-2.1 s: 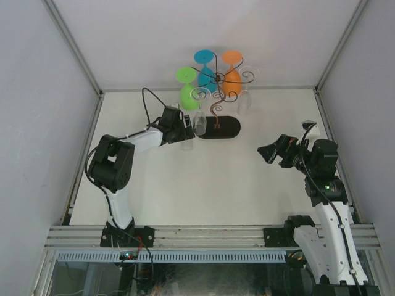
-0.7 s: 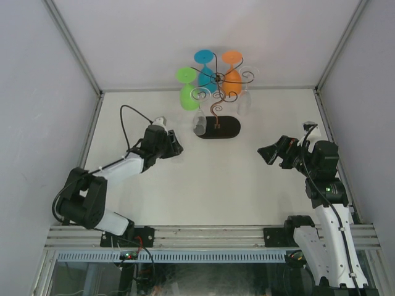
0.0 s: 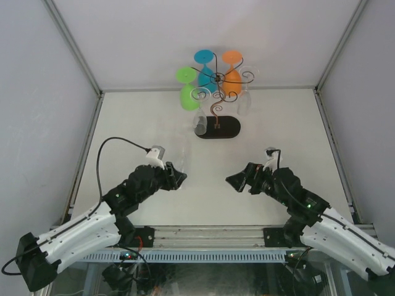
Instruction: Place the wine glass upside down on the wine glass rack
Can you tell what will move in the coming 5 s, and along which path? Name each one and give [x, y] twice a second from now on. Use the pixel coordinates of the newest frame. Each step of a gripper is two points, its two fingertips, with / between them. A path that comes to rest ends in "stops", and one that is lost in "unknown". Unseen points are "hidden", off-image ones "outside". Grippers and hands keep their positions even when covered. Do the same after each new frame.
clear wine glass: [181, 165] [192, 176] [201, 182] [208, 187] [212, 188] [221, 188] [225, 190] [225, 194] [221, 198] [217, 200] [218, 200]
robot's left gripper: [177, 173]/[185, 175] [187, 184]/[195, 188] [194, 188]/[202, 193] [199, 192]/[207, 198] [198, 188]/[210, 200] [176, 165]/[194, 180] [172, 154]/[188, 174] [179, 150]/[190, 170] [196, 161]/[201, 177] [202, 170]/[204, 174] [203, 172]/[203, 172]
robot's right gripper: [227, 178]/[242, 178] [203, 178]/[217, 175] [205, 172]/[216, 171] [210, 169]/[212, 169] [213, 169]/[213, 169] [219, 170]/[219, 170] [219, 175]/[219, 174] [215, 179]/[215, 178] [209, 184]/[209, 183] [204, 185]/[204, 184] [204, 186]/[207, 181]

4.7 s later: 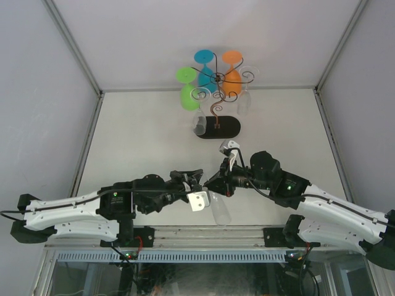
clear wine glass: [217, 200] [218, 200] [215, 197] [214, 194] [209, 186] [222, 178] [216, 187] [214, 193] [214, 197] [217, 199] [219, 200]
robot's left gripper: [203, 172]/[203, 172] [202, 171]/[202, 171] [201, 170]/[201, 170] [197, 167]/[197, 167] [192, 158]/[198, 171] [175, 149]/[188, 167] [194, 158]/[200, 177] [202, 165]/[204, 175] [197, 159]/[202, 174] [206, 172]/[206, 172] [205, 173]/[205, 173]
robot's right gripper: [204, 185]/[204, 185] [207, 186]/[211, 179] [204, 188]/[207, 184] [200, 183]/[202, 180] [202, 177]/[204, 175] [218, 168]/[220, 166] [210, 178]/[211, 177] [205, 185]/[206, 183] [206, 188]/[207, 187] [204, 189]/[205, 188] [208, 186]/[212, 177]

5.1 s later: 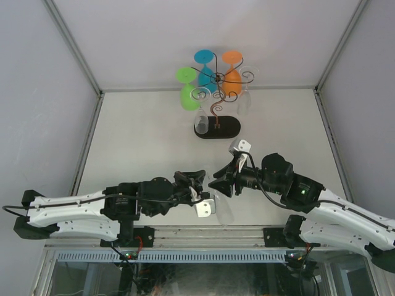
clear wine glass: [219, 200] [219, 197] [221, 194] [226, 187] [238, 170] [250, 150] [255, 130] [246, 116] [240, 111] [238, 110] [235, 106]
robot's left gripper: [205, 173]/[205, 173] [203, 170]/[203, 170] [201, 165]/[203, 173] [182, 148]/[193, 167] [145, 135]/[166, 146] [145, 148]/[164, 155] stops
robot's right gripper: [209, 184]/[213, 176] [207, 184]/[209, 180] [208, 182]/[209, 181] [216, 174]/[217, 174] [230, 166]/[231, 165] [250, 142]/[251, 142] [255, 116]/[256, 116] [245, 102]/[245, 102] [239, 99]/[240, 98] [236, 98]/[237, 97] [234, 94]/[234, 93]

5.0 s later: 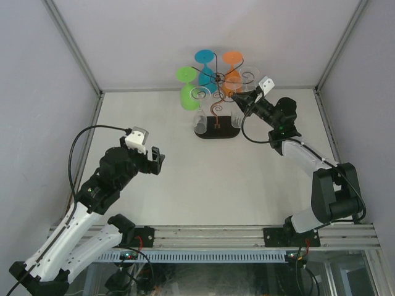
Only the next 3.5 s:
clear wine glass: [235, 106] [232, 111] [231, 115] [234, 115] [235, 113] [233, 113] [229, 115] [229, 115]
robot's left gripper: [144, 149]/[163, 155] [144, 149]/[164, 155] [145, 149]/[164, 156] [145, 149]/[164, 156] [145, 149]/[164, 156] [144, 149]/[164, 155] [137, 148]/[159, 153] [122, 151]/[145, 153]
robot's right gripper: [233, 94]/[234, 93] [227, 101]/[228, 100] [225, 105]/[225, 105] [231, 103]/[231, 102] [232, 103]/[233, 102] [231, 105]/[235, 102] [233, 112]/[250, 97] [260, 136]/[283, 127]

